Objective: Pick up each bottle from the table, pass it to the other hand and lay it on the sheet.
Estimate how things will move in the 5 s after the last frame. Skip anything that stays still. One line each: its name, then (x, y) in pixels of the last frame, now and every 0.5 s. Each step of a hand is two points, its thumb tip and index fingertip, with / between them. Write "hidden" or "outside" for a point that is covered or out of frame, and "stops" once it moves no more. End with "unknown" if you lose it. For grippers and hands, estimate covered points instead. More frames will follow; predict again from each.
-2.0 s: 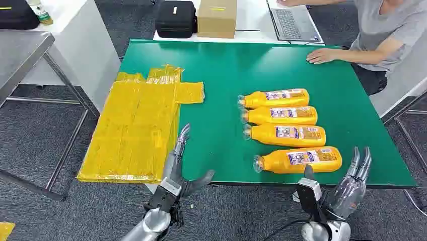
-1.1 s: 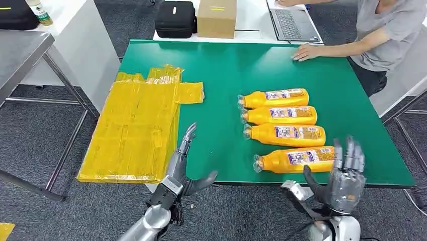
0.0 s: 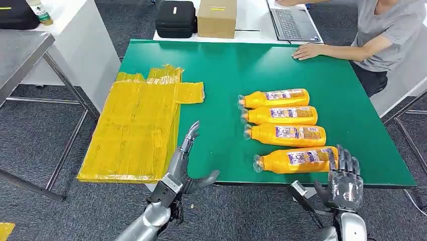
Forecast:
orange detergent bottle: (300, 160) (300, 160) (300, 158) (300, 156) (298, 156) (298, 156) (298, 157) (298, 157) (296, 155) (293, 154) (297, 152)
left robot hand: (218, 172)/(199, 121) (219, 170)/(199, 119) (220, 167)/(200, 116) (222, 164)/(201, 112) (220, 163)/(200, 111) (221, 164)/(201, 112) (222, 164)/(201, 113) (223, 164)/(202, 112) (224, 162)/(203, 110) (224, 160)/(202, 109) (220, 159)/(196, 111)
right robot hand: (316, 182)/(330, 150) (322, 175)/(346, 145) (318, 173)/(337, 140) (314, 170)/(329, 135) (312, 170)/(324, 136) (313, 170)/(322, 137) (313, 169)/(320, 139) (314, 169)/(319, 141) (315, 169)/(319, 143) (314, 171)/(317, 145) (313, 174)/(321, 150)
human hand on the left: (282, 5)/(275, 2) (282, 5)/(275, 2) (282, 5)/(275, 2) (282, 5)/(275, 2) (282, 5)/(275, 2) (281, 8)/(273, 4) (279, 10)/(271, 6) stops

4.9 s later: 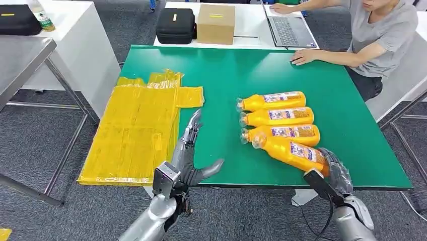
orange detergent bottle: (295, 152) (305, 148) (278, 143) (263, 139) (245, 128) (235, 128) (226, 136) (209, 130) (209, 131) (211, 132) (203, 134)
left robot hand: (223, 160)/(200, 110) (207, 151)/(178, 116) (223, 168)/(205, 134) (237, 174)/(221, 137) (243, 170)/(228, 136) (244, 167)/(229, 128) (234, 154)/(212, 113) (225, 135)/(197, 102) (226, 134)/(200, 106) (228, 136)/(205, 115) (212, 142)/(201, 116)
right robot hand: (314, 173)/(319, 148) (310, 177)/(330, 157) (288, 172)/(309, 147) (274, 167)/(294, 141) (254, 156)/(275, 129) (235, 152)/(258, 122) (224, 158)/(246, 126) (221, 158)/(241, 128) (222, 159)/(240, 128) (223, 161)/(245, 128) (228, 166)/(256, 137)

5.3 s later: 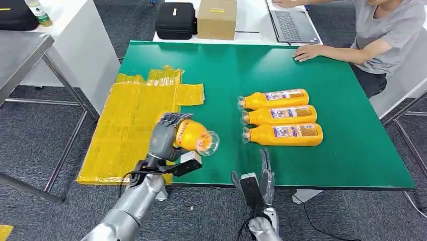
orange detergent bottle: (189, 135) (136, 128) (140, 133) (141, 133) (147, 138) (155, 144) stops
left robot hand: (187, 150)/(192, 115) (148, 140)/(141, 113) (151, 144)/(149, 120) (155, 144)/(155, 120) (174, 145)/(176, 125) (196, 148)/(203, 129) (207, 146)/(215, 112) (226, 159)/(236, 123) (246, 168)/(241, 121) (256, 170)/(254, 120) (260, 170)/(259, 122)
right robot hand: (234, 172)/(262, 150) (234, 184)/(264, 158) (235, 185)/(264, 160) (235, 186)/(264, 160) (236, 186)/(265, 161) (238, 187)/(266, 162) (239, 189)/(267, 163) (245, 186)/(269, 155) (271, 163)/(288, 131) (285, 155)/(298, 123) (287, 158)/(297, 124)
human hand on the left: (280, 7)/(273, 2) (280, 7)/(272, 2) (279, 8)/(271, 3) (280, 10)/(272, 5) (280, 10)/(273, 5) (280, 9)/(273, 4) (281, 8)/(274, 3) (281, 7)/(274, 2) (283, 6)/(276, 2) (297, 45)/(284, 44) (297, 96)/(277, 90)
human hand on the right: (300, 49)/(293, 57) (299, 49)/(292, 57) (298, 50)/(292, 57) (299, 51)/(292, 59) (300, 51)/(293, 59) (300, 50)/(293, 58) (301, 50)/(294, 58) (300, 49)/(294, 57) (303, 51)/(297, 59) (297, 73)/(291, 83) (297, 105)/(289, 120)
second person's hand: outside (407, 184)/(401, 174) (400, 181)/(393, 172) outside outside outside outside outside outside outside outside

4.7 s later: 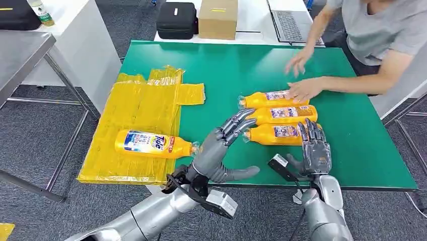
orange detergent bottle: (155, 144) (155, 144) (155, 144) (155, 144) (158, 121) (161, 99) (163, 77) (170, 68) (164, 70) (158, 73) (158, 73)
orange detergent bottle: (284, 134) (284, 148) (287, 153) (288, 162) stops
orange detergent bottle: (281, 115) (281, 127) (282, 131) stops
orange detergent bottle: (276, 99) (278, 111) (280, 114) (280, 111) stops
left robot hand: (258, 169)/(256, 120) (261, 170)/(260, 123) (264, 174)/(266, 127) (265, 175)/(264, 125) (263, 174)/(263, 125) (261, 172)/(262, 126) (260, 170)/(260, 127) (259, 170)/(256, 120) (258, 166)/(251, 113) (256, 163)/(246, 108) (256, 163)/(245, 108)
right robot hand: (288, 155)/(300, 123) (286, 159)/(296, 125) (278, 154)/(299, 123) (270, 159)/(282, 127) (273, 152)/(289, 120) (277, 145)/(296, 112) (280, 138)/(303, 105) (277, 161)/(292, 126) (277, 172)/(286, 138) (284, 174)/(290, 141) (293, 175)/(300, 140)
human hand on the left: (303, 72)/(286, 73) (292, 112)/(270, 102) (294, 113)/(272, 105) (296, 111)/(274, 101) (261, 101)/(245, 92) (226, 92)/(216, 84) (191, 83)/(187, 75) (196, 71)/(194, 74) (192, 76)/(186, 70) (269, 58)/(260, 53) (341, 17)/(329, 22)
human hand on the right: (289, 84)/(285, 97) (302, 120)/(292, 136) (301, 123)/(292, 140) (296, 120)/(296, 128) (300, 109)/(298, 117) (305, 98)/(299, 105) (309, 87)/(300, 94) (312, 85)/(304, 92) (313, 84)/(305, 92) (313, 84)/(305, 92) (317, 80)/(309, 89)

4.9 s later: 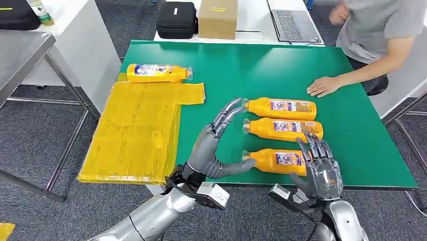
orange detergent bottle: (288, 162) (288, 162) (288, 162) (288, 162) (288, 161) (288, 160) (288, 155) (290, 149) (296, 142) (296, 132) (282, 121)
left robot hand: (255, 162)/(244, 107) (259, 167)/(250, 111) (264, 171)/(257, 116) (270, 172)/(263, 114) (272, 170)/(265, 111) (273, 168)/(266, 108) (276, 168)/(269, 109) (276, 166)/(267, 107) (255, 143)/(233, 89) (239, 128)/(205, 78) (246, 139)/(216, 92)
right robot hand: (292, 174)/(298, 139) (297, 177)/(307, 142) (303, 179)/(315, 144) (304, 178)/(313, 144) (302, 177)/(309, 144) (298, 176)/(304, 143) (299, 172)/(304, 143) (302, 170)/(310, 145) (302, 165)/(317, 141) (294, 156)/(314, 134) (279, 145)/(301, 123)
human hand on the left: (346, 18)/(334, 23) (322, 13)/(312, 15) (298, 8)/(291, 6) (289, 7)/(281, 4) (281, 7)/(273, 5) (274, 9)/(266, 7) stops
human hand on the right: (315, 82)/(307, 91) (324, 72)/(319, 81) (332, 62)/(332, 70) (327, 57)/(324, 65) (315, 53)/(310, 61) (305, 51)/(299, 59) (300, 52)/(295, 60) stops

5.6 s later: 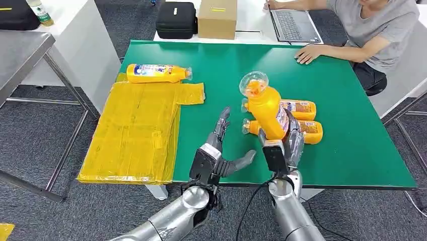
orange detergent bottle: (266, 108) (259, 110) (252, 112) (252, 116) (248, 126) (248, 123) (242, 127) (234, 127) (226, 127) (229, 124) (230, 123)
left robot hand: (255, 152)/(229, 108) (252, 150)/(227, 107) (250, 148)/(226, 106) (255, 147)/(228, 106) (254, 153)/(228, 114) (250, 143)/(223, 109) (254, 148)/(234, 103) (250, 142)/(230, 99) (246, 135)/(225, 95) (250, 132)/(234, 102) (253, 130)/(240, 106)
right robot hand: (261, 132)/(286, 111) (258, 135)/(279, 111) (255, 137)/(273, 111) (253, 139)/(270, 113) (248, 147)/(264, 118) (251, 146)/(266, 115) (248, 150)/(261, 114) (243, 151)/(255, 115) (238, 152)/(248, 115) (235, 154)/(253, 109) (234, 156)/(256, 106)

